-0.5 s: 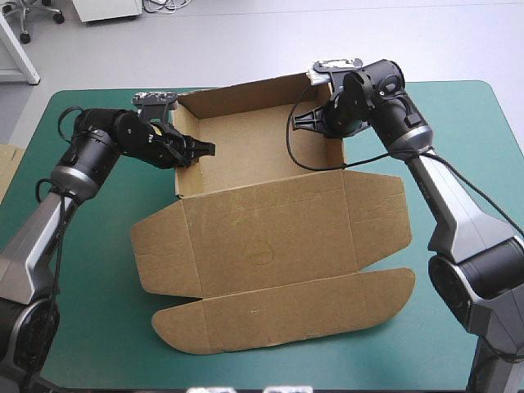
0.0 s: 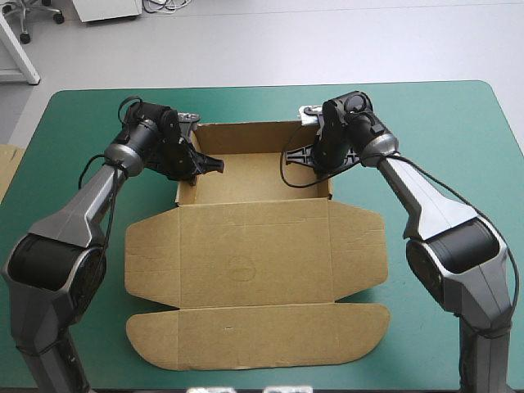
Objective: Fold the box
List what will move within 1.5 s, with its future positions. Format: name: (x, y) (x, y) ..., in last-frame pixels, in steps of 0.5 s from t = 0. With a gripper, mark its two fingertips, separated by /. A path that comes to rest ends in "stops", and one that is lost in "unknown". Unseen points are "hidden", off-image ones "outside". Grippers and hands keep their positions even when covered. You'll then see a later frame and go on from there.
brown cardboard box: (256, 251) (255, 258) (260, 259) (264, 259)
left gripper: (187, 183)/(195, 183) (191, 191)/(199, 191) (184, 164)/(198, 163) (180, 145)/(197, 144)
right gripper: (326, 177)/(318, 178) (324, 186)/(316, 188) (330, 160)/(317, 163) (333, 142)/(317, 146)

